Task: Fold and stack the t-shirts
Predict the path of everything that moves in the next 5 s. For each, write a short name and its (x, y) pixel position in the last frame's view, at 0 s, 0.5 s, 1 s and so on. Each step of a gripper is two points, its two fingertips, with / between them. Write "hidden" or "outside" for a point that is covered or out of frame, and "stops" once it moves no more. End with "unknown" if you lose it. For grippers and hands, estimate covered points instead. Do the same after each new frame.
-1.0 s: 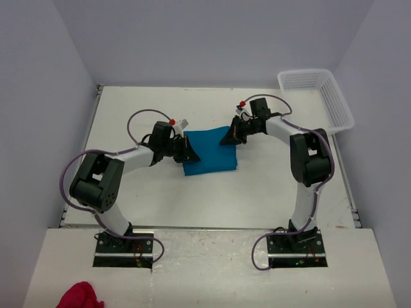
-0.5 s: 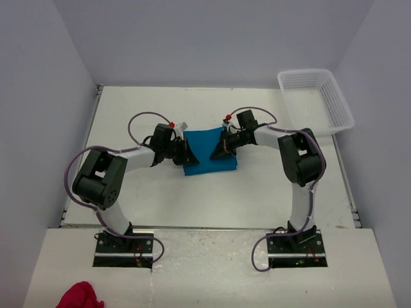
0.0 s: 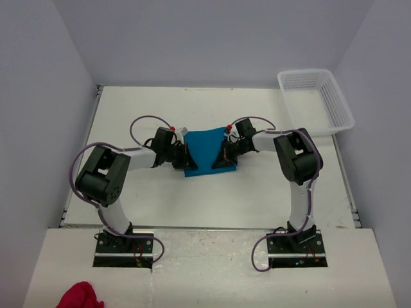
folded blue t-shirt: (210, 151) (210, 151) (207, 151) (207, 151) (207, 151) (207, 151) (207, 151) (209, 151) (212, 151) (208, 147) (187, 135)
robot's left gripper: (197, 167)/(197, 167) (196, 158)/(196, 158) (190, 159)/(190, 159) (179, 147)/(187, 146) (170, 157)/(183, 153) (173, 150)/(185, 146) (175, 148)/(186, 144) (182, 149)/(192, 146) (192, 149)/(194, 148) (192, 145)/(192, 145) (163, 132)/(163, 132)
robot's right gripper: (212, 168)/(212, 168) (216, 158)/(216, 158) (225, 171)/(225, 171) (225, 160)/(225, 160) (225, 147)/(225, 147) (222, 155)/(222, 155) (222, 154)/(222, 154) (222, 154)/(222, 154) (222, 154)/(222, 154) (226, 152)/(226, 152) (224, 166)/(224, 166)

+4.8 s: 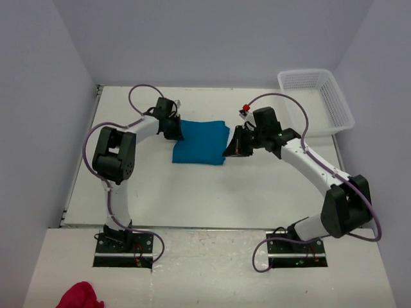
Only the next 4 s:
folded blue t-shirt: (202, 142) (172, 127) (150, 117) (136, 110) (129, 106) (125, 103) (122, 102) stops
robot's left gripper: (182, 139)/(182, 139) (149, 122)/(149, 122) (134, 112)/(134, 112) (116, 103)/(116, 103) (112, 101)/(112, 101) (108, 96)/(108, 96) (100, 94)/(107, 94) (94, 90)/(112, 89) (129, 79)/(150, 76)
robot's right gripper: (223, 155)/(223, 155) (227, 175)/(227, 175) (232, 183)/(232, 183) (236, 184)/(236, 184) (237, 186)/(237, 186) (238, 186)/(238, 186) (237, 187)/(237, 187) (236, 189)/(236, 189) (238, 186)/(241, 186)

